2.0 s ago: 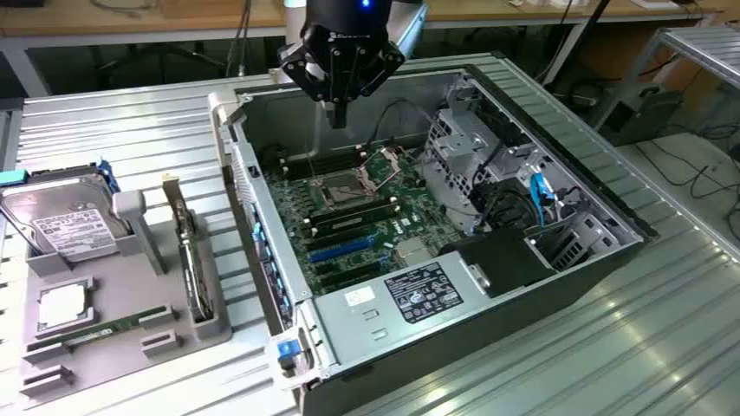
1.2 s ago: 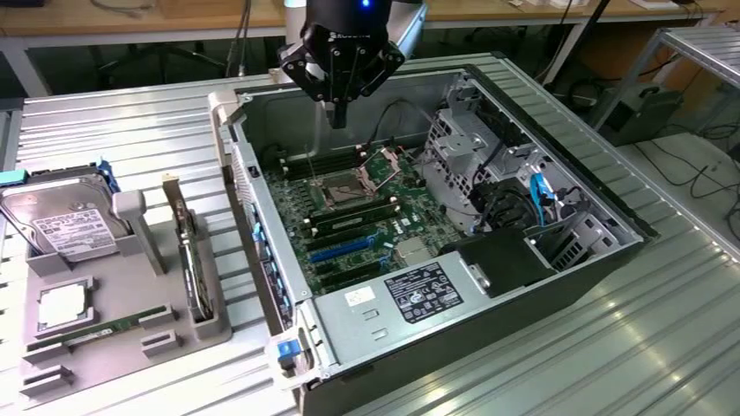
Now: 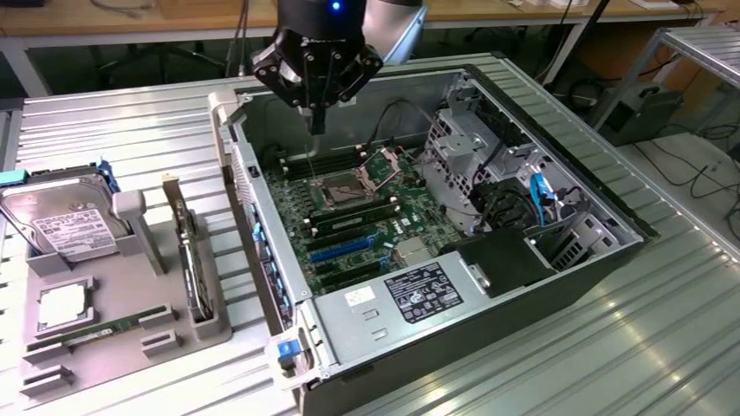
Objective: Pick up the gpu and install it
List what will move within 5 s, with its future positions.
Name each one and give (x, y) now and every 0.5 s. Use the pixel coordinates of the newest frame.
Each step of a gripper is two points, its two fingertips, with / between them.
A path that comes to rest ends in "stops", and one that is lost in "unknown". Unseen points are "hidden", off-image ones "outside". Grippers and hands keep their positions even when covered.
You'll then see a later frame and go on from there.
gripper: (384, 128)/(384, 128) (366, 133)/(365, 133) (347, 139)/(347, 139) (330, 146)/(330, 146) (313, 153)/(312, 153) (295, 160)/(294, 160) (275, 168)/(274, 168) (255, 179)/(254, 179) (251, 182)/(250, 182) (268, 189)/(232, 193) (268, 199)/(233, 202)

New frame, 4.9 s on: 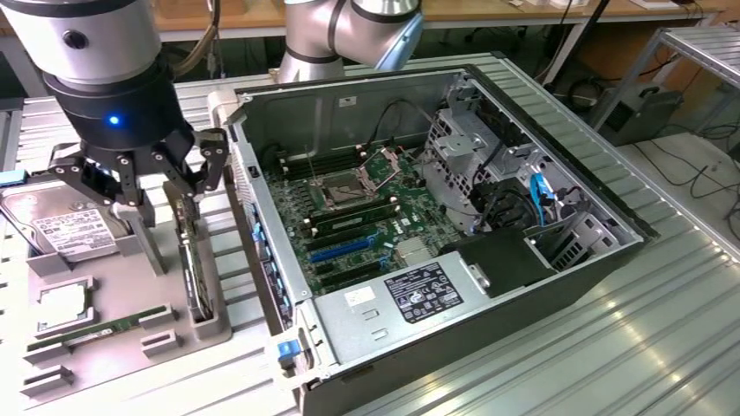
gripper: (268, 197)/(233, 200) (267, 204)/(232, 207) (266, 211)/(233, 213) (267, 218)/(234, 220) (267, 223)/(234, 225) (266, 228)/(234, 230) (267, 232)/(236, 234) (268, 236)/(237, 238) (269, 240)/(238, 242) (270, 243)/(240, 245) (272, 245)/(242, 248)

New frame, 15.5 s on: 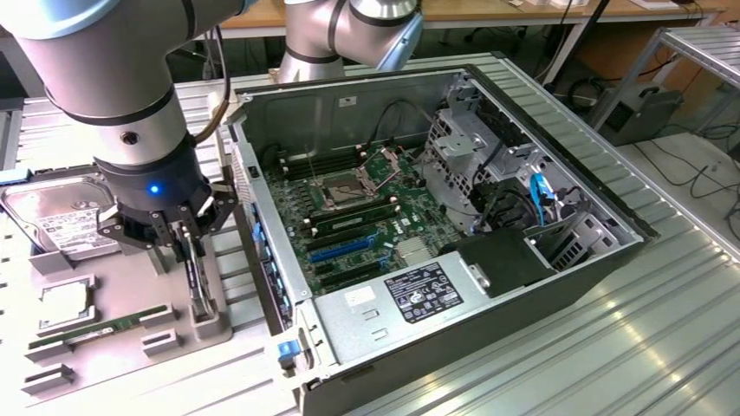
graphics card: (191, 251) (190, 248) (189, 240) (186, 231) (183, 219) (179, 201) (176, 183) (188, 172) (200, 162) (213, 152) (230, 146)
gripper: (270, 237)/(257, 239) (269, 234)/(256, 237) (268, 228)/(255, 230) (267, 220)/(254, 222) (265, 209)/(252, 211) (263, 191)/(249, 193) (262, 168)/(247, 170) (267, 150)/(252, 152) (281, 138)/(265, 141) (295, 130)/(279, 132) (310, 126)/(294, 129)

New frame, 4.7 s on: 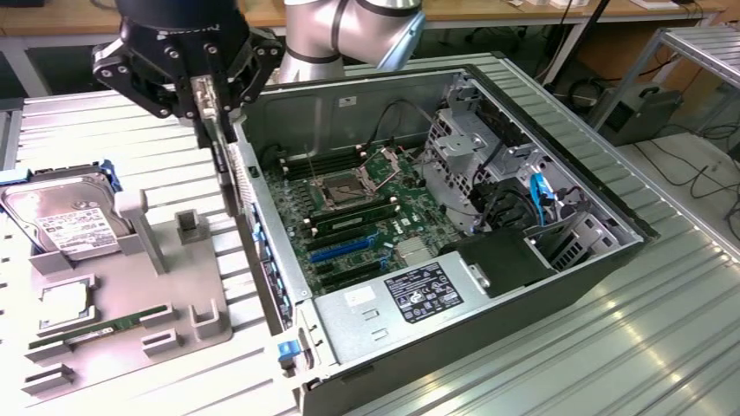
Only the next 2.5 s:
graphics card: (217, 148) (238, 145) (258, 143) (284, 141) (310, 140) (326, 139)
gripper: (301, 128)/(285, 131) (317, 125)/(302, 127) (335, 123)/(320, 125) (354, 121)/(339, 123) (375, 119)/(360, 121) (398, 122)/(384, 124)

